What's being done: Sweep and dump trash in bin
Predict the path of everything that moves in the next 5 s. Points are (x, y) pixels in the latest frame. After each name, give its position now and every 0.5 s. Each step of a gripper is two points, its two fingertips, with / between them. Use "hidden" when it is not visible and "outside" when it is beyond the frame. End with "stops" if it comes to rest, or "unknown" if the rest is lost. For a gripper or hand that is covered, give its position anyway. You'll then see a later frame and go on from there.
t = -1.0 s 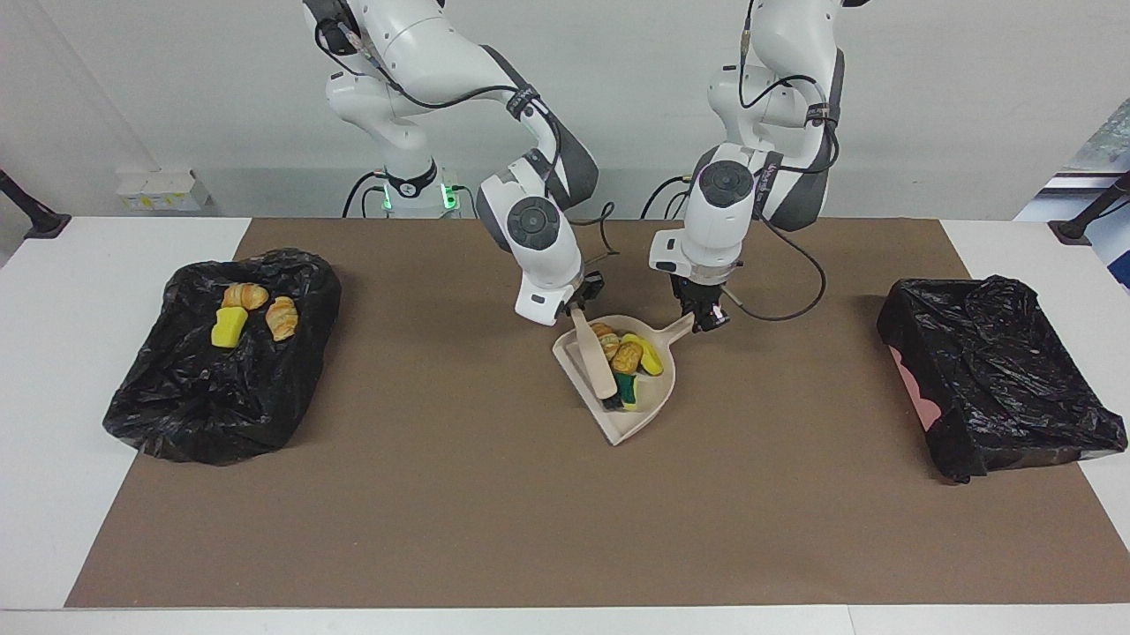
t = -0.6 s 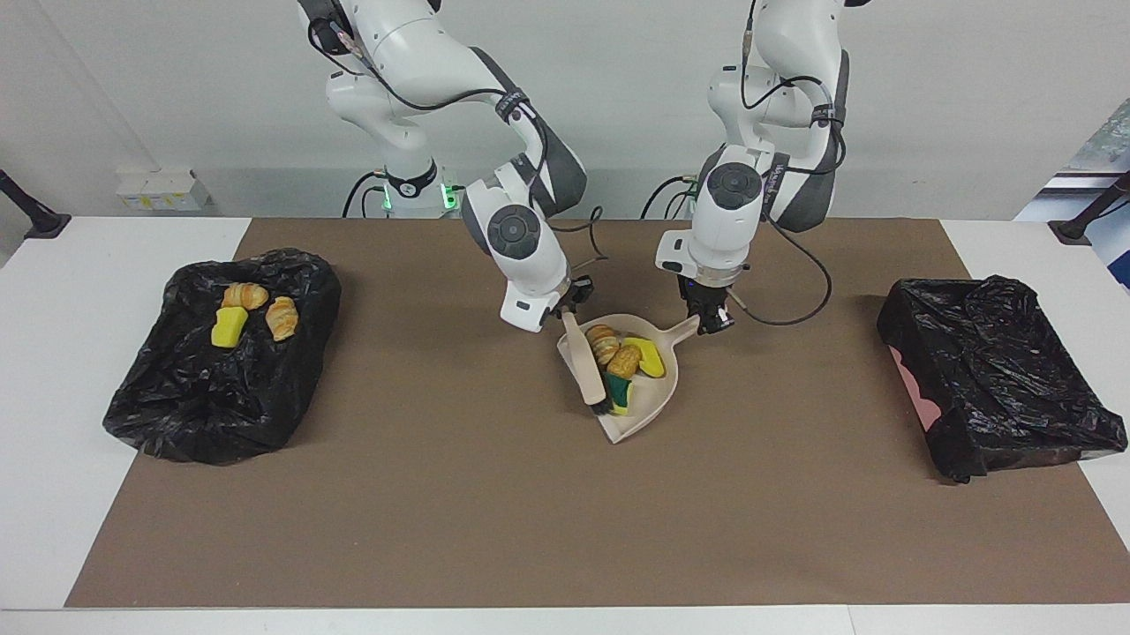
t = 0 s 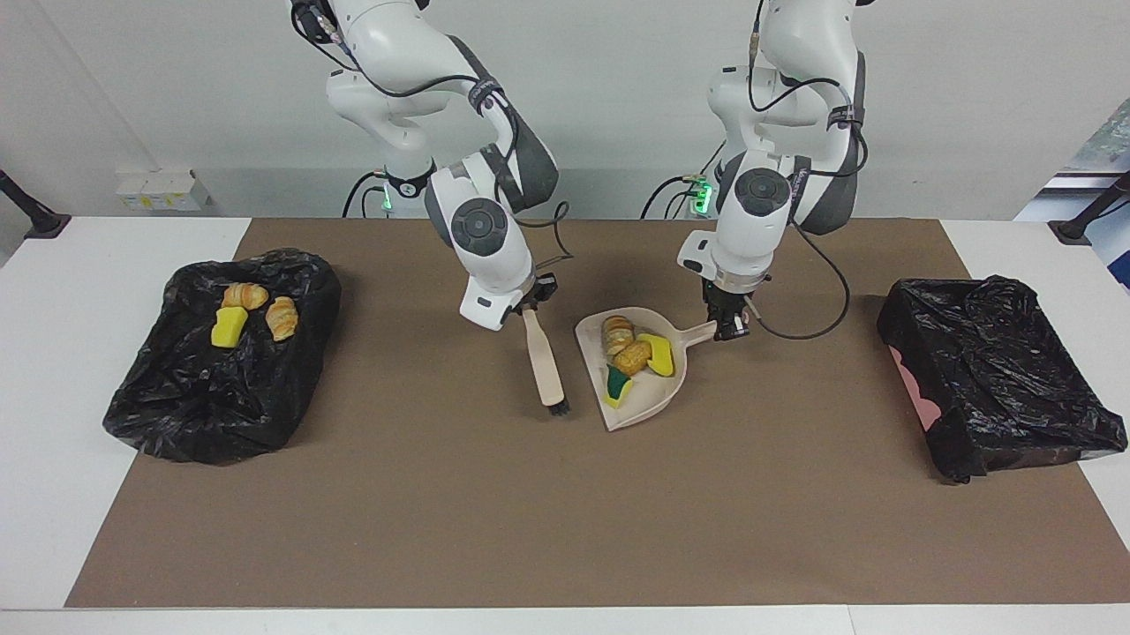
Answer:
beige dustpan: (637, 363) (760, 338) (850, 328) (989, 311) (1080, 308) (1112, 279) (1116, 271) (1000, 329) (839, 404) (746, 435) (666, 454)
beige brush with black bristles: (542, 356) (577, 315) (598, 295) (617, 280) stops
striped croissant: (616, 333) (733, 308) (815, 301) (941, 291) (1009, 306) (999, 324) stops
golden bread roll: (632, 356) (747, 333) (838, 322) (977, 306) (1045, 320) (1048, 366) (1057, 392) stops
yellow sponge: (657, 353) (776, 333) (868, 321) (1008, 298) (1091, 294) (1062, 313) (1035, 332) stops
green and yellow sponge: (618, 385) (730, 358) (826, 350) (978, 339) (1041, 354) (1013, 370) stops
robot's left gripper: (744, 328)/(750, 342) (858, 307)/(865, 321) (1012, 264)/(1027, 276) outside outside outside outside (1033, 263)/(1055, 274) (859, 308)/(880, 315) (715, 356)/(734, 359) (649, 369)/(667, 370)
robot's right gripper: (521, 302)/(533, 298) (567, 267)/(580, 266) (603, 246)/(614, 245) (598, 248)/(616, 248) (588, 243)/(632, 243) (538, 253)/(588, 251) (469, 270)/(524, 265) (376, 280)/(436, 274) (326, 283)/(387, 282) (275, 289)/(337, 292) (255, 265)/(318, 270)

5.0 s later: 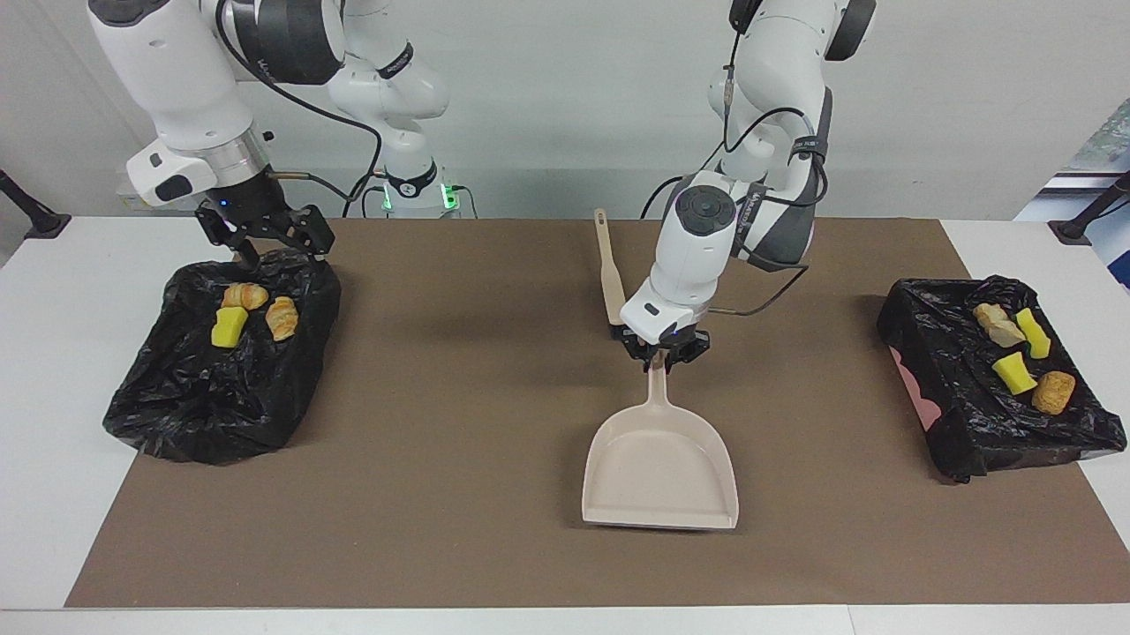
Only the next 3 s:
beige dustpan: (660, 455) (645, 453) (634, 452) stops
robot's left gripper: (646, 368)/(664, 370) (617, 374)/(644, 375) (657, 364)/(709, 365) (773, 308)/(830, 313) (871, 228)/(939, 230) (876, 205)/(945, 207) (880, 204)/(948, 205)

